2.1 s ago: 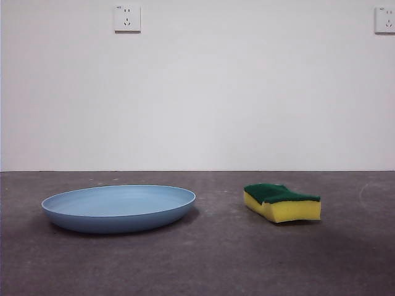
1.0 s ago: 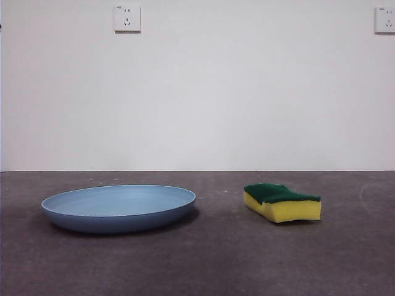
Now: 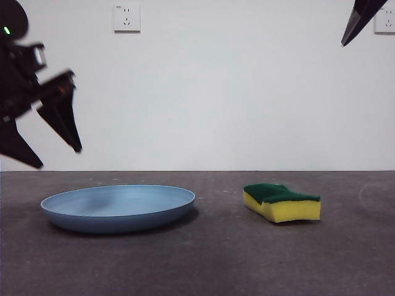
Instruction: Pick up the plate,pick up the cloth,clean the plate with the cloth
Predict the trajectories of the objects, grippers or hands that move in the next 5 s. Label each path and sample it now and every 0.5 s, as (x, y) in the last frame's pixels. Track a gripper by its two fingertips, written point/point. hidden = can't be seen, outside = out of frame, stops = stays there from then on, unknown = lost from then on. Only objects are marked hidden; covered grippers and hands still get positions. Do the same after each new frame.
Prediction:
blue plate: (118, 208) (118, 208) (122, 208) (123, 171) (96, 73) (93, 77) (91, 104) (122, 127) (172, 114) (172, 117) (179, 111)
yellow and green sponge: (282, 203) (282, 203) (282, 203) (282, 203) (282, 203) (285, 203) (255, 157) (193, 94) (141, 113) (211, 104) (233, 130)
left gripper: (79, 151)/(41, 166) (83, 192)/(45, 203) (73, 208)/(65, 212) (72, 156)/(66, 159) (40, 60)/(34, 63) (35, 64)/(28, 67) (35, 85)/(28, 88) (67, 105)/(61, 108) (110, 90)/(104, 93) (108, 98)/(102, 101) (123, 85)/(116, 88)
right gripper: (343, 45)/(394, 68) (347, 49)/(394, 72) (347, 49)/(394, 73) (311, 56)/(367, 91) (262, 166)/(305, 170) (270, 202)/(297, 195) (252, 160)/(262, 155) (192, 93)/(203, 89) (138, 109)/(152, 106) (207, 106)/(216, 102) (232, 135)/(242, 130)

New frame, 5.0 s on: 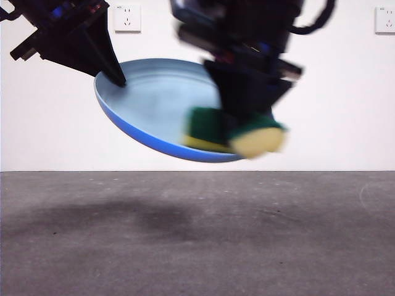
blue plate: (179, 111) (182, 109) (168, 114) (128, 171) (121, 202) (118, 208) stops
yellow and green sponge: (235, 132) (204, 93) (251, 124) (281, 66) hidden (282, 96) (264, 173) (268, 199) (269, 208) stops
left gripper: (123, 85)/(117, 88) (119, 88)/(113, 91) (111, 89)/(104, 92) (79, 147)/(73, 148) (87, 157)/(67, 159) (96, 60)/(57, 72) (76, 19)/(35, 35) (58, 39)/(14, 49) (50, 24)/(5, 21) outside outside
right gripper: (233, 137)/(243, 131) (202, 95)/(211, 91) (245, 129)/(255, 123) (275, 70)/(285, 64) outside (278, 97)/(288, 92) (252, 154)/(279, 154) (241, 149)/(293, 156) (244, 56)/(302, 70) (263, 0)/(317, 9) (273, 0)/(326, 4)

